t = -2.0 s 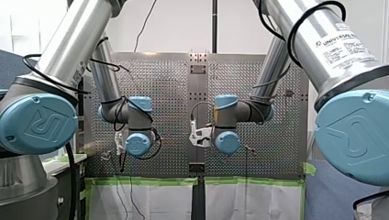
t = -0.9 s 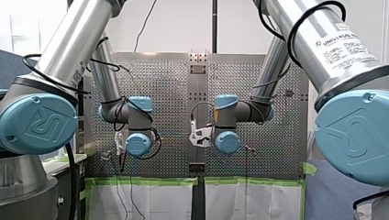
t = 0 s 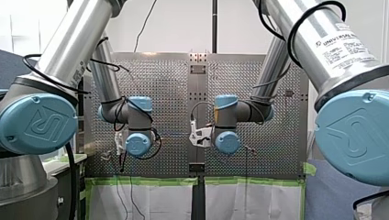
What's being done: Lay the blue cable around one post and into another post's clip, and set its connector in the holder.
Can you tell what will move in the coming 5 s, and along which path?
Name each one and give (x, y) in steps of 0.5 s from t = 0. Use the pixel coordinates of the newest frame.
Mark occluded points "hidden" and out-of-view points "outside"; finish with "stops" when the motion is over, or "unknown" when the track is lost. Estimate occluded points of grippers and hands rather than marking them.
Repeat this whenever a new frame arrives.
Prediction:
blue cable: (146, 163) (146, 163) (146, 163) (145, 167) (144, 171) (143, 172) (145, 167) (143, 158) (141, 148) (138, 137) (133, 130)
robot's left gripper: (153, 134) (153, 134) (152, 135) (150, 149) (149, 152) (149, 152) (152, 145) (143, 134) (142, 120) (138, 107) (129, 85)
robot's right gripper: (211, 130) (211, 130) (211, 130) (211, 130) (209, 142) (212, 148) (214, 138) (208, 117) (205, 87) (203, 57) (194, 53)

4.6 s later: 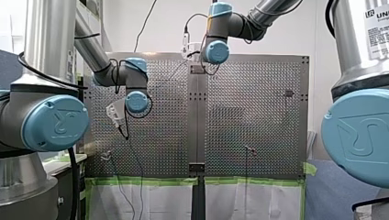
blue cable: (137, 135) (132, 129) (126, 123) (117, 116) (114, 112) (113, 113) (114, 116) (115, 119) (115, 122) stops
robot's left gripper: (137, 102) (126, 81) (113, 61) (105, 47) (95, 40) (98, 49) (101, 59) (103, 67) (106, 75) (107, 78) (112, 77)
robot's right gripper: (202, 53) (192, 55) (186, 50) (183, 46) (179, 50) (176, 49) (178, 48) (180, 53) (184, 62) (189, 77) (194, 84)

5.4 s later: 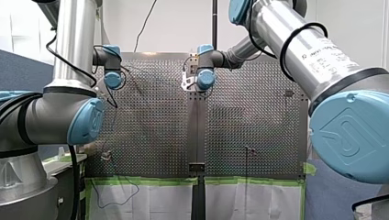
blue cable: (117, 125) (119, 125) (120, 125) (123, 123) (128, 120) (137, 114) (146, 111) (155, 111) (161, 112) (164, 116) (163, 120)
robot's left gripper: (115, 76) (114, 77) (114, 78) (120, 83) (123, 95) (123, 98) stops
robot's right gripper: (200, 88) (203, 92) (207, 99) (213, 110) (227, 117) (247, 123) (266, 131) (283, 138) (301, 159) (302, 166) (293, 164)

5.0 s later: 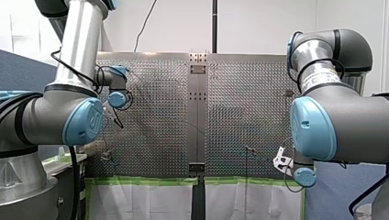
robot's left gripper: (126, 97) (127, 97) (127, 98) (125, 101) (119, 99) (116, 94) (114, 73) (110, 49) (117, 30) (119, 29) (121, 43)
robot's right gripper: (293, 164) (287, 163) (290, 164) (290, 165) (289, 165) (288, 165) (286, 165) (285, 165) stops

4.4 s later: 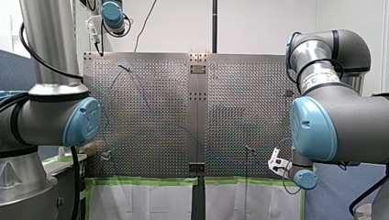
robot's left gripper: (119, 29) (121, 39) (121, 50) (120, 54) (116, 58) (114, 59) (114, 59) (114, 59) (115, 58) (125, 52) (140, 66)

